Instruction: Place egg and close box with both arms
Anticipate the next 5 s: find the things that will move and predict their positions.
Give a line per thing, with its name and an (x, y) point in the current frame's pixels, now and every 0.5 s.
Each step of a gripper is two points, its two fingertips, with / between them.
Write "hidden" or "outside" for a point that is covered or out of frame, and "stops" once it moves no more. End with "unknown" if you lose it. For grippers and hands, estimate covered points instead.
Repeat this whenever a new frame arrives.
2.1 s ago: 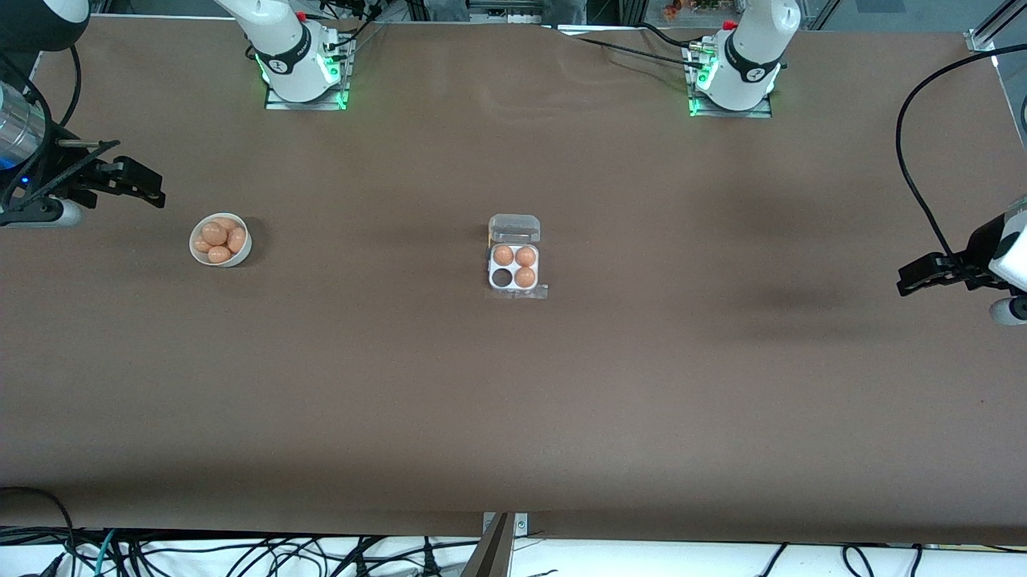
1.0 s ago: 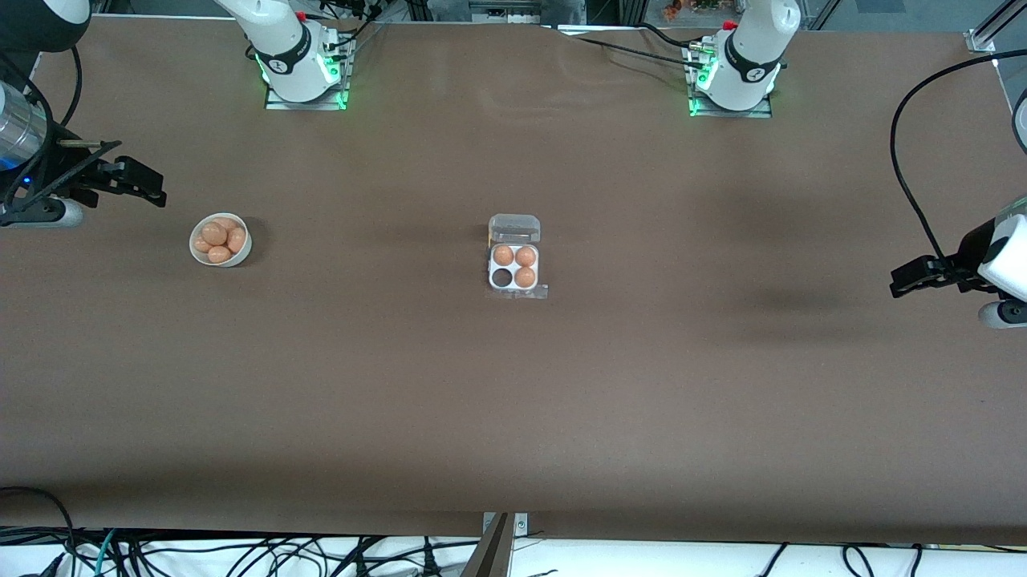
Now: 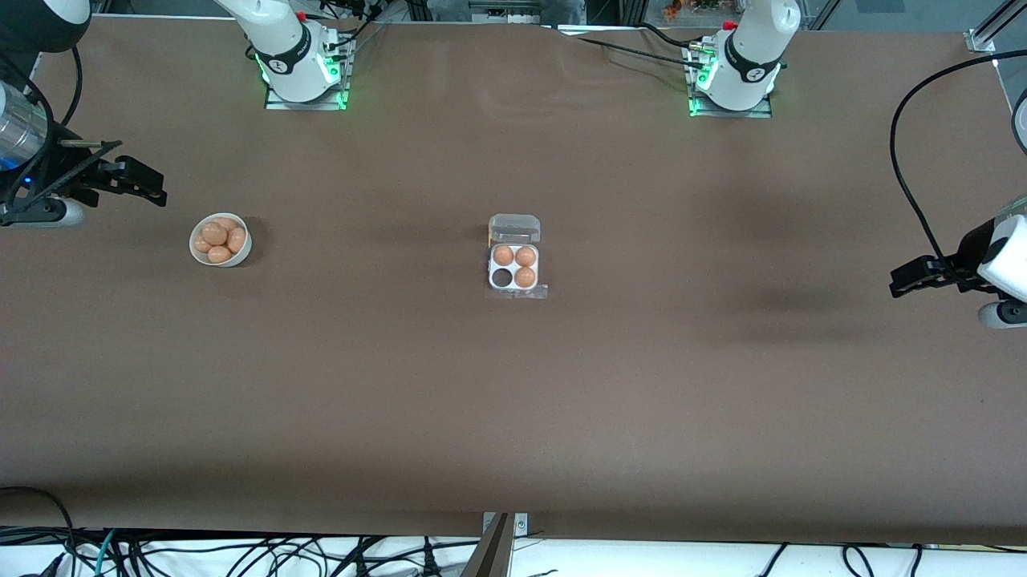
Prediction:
robot's right gripper: (100, 201)/(162, 201) (100, 201)/(162, 201) (105, 202)/(167, 201) (126, 214)/(184, 213) (169, 229)/(218, 230) (183, 232)/(227, 231) (186, 232)/(229, 229) (192, 235)/(231, 231) (203, 236)/(226, 233) stops

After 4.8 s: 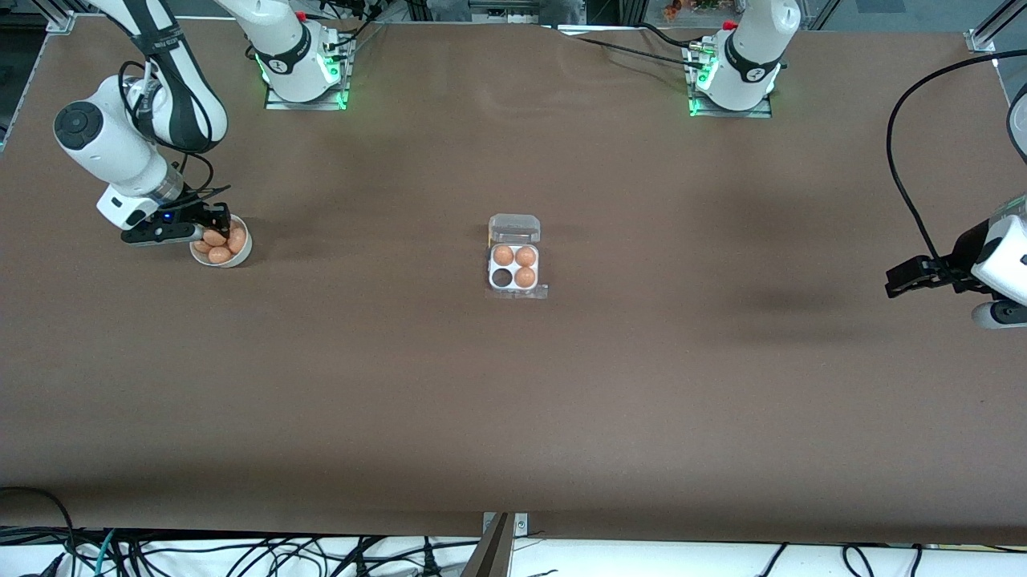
brown egg: (213, 236) (245, 245) (277, 255) (327, 265) (413, 272) (483, 277) (501, 277) stops
robot's left gripper: (891, 291)/(953, 286) (890, 291)/(952, 286) (890, 291)/(952, 286) (889, 291)/(951, 286) (889, 292)/(950, 287) (889, 292)/(950, 287) (888, 292)/(950, 287) (884, 292)/(945, 287) (883, 292)/(944, 287) (886, 293)/(948, 289) (837, 282)/(897, 282)
robot's right gripper: (203, 236)/(225, 234) (201, 239)/(223, 237) (236, 244)/(259, 244) (315, 260)/(338, 264) (409, 264)/(430, 272) (474, 268)/(493, 279) (495, 262)/(513, 272) (494, 262)/(512, 272) (493, 263)/(511, 274) (484, 259)/(519, 278) (457, 289)/(496, 307)

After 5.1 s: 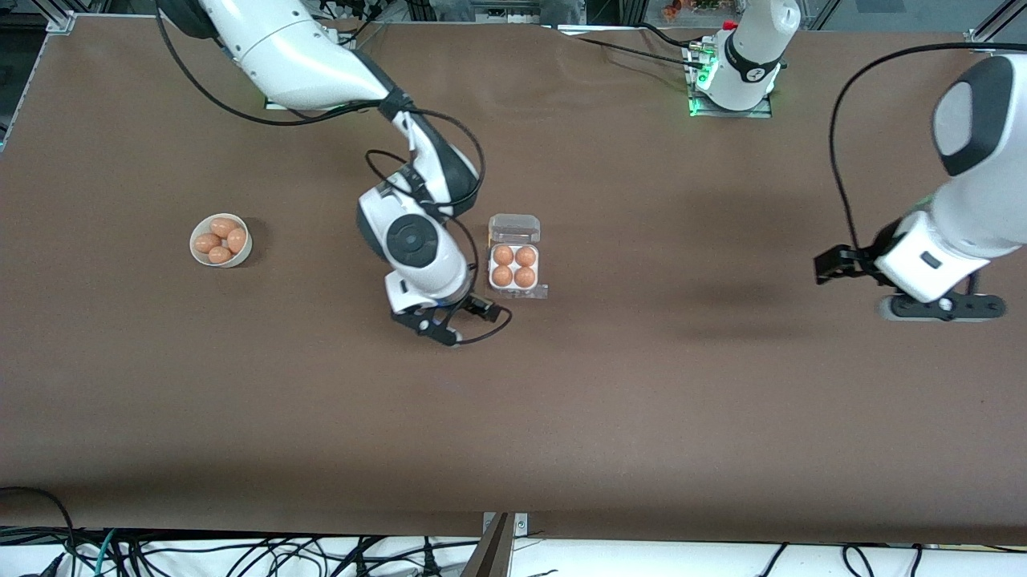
robot's left gripper: (822, 278)/(880, 278) (711, 220)/(733, 220) (599, 172)/(604, 171) (548, 155)/(549, 155) (516, 172)/(517, 171) (509, 191)/(510, 191) (512, 212)/(513, 212) (510, 227)/(510, 227) (540, 274)/(554, 269) (645, 312)/(688, 302) (739, 335)/(791, 326)
robot's right gripper: (448, 296)/(487, 314) (379, 308)/(422, 323) (282, 312)/(334, 318) (164, 252)/(223, 253) (94, 201)/(158, 202) (101, 213)/(164, 214) stops

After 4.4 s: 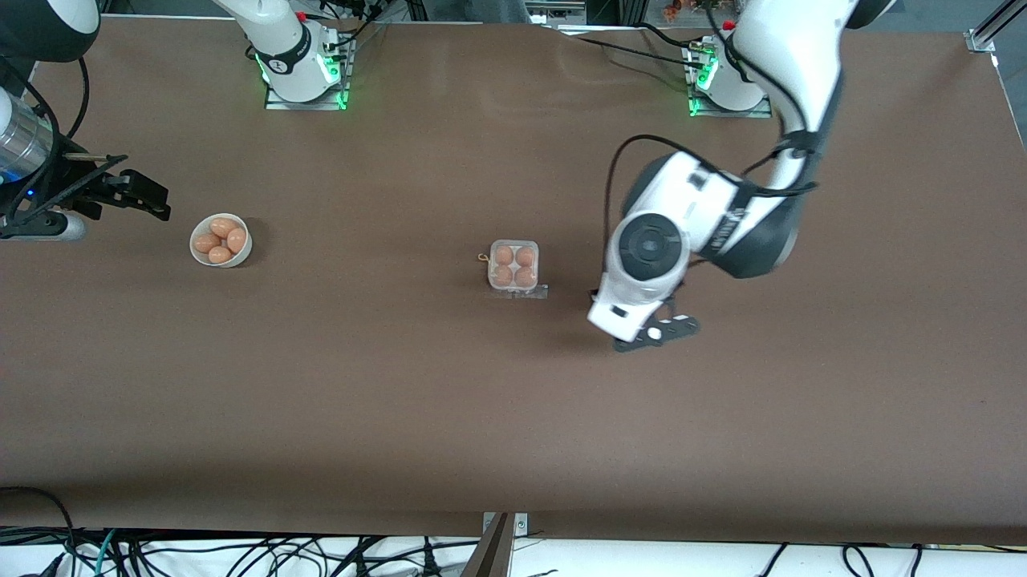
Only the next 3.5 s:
robot's left gripper: (611, 302)/(648, 291) (717, 330)/(767, 321) (805, 343)/(863, 335) (889, 316)/(954, 314) (871, 297)/(932, 295) (851, 290)/(910, 289) (849, 289)/(908, 288) (856, 285)/(916, 284)

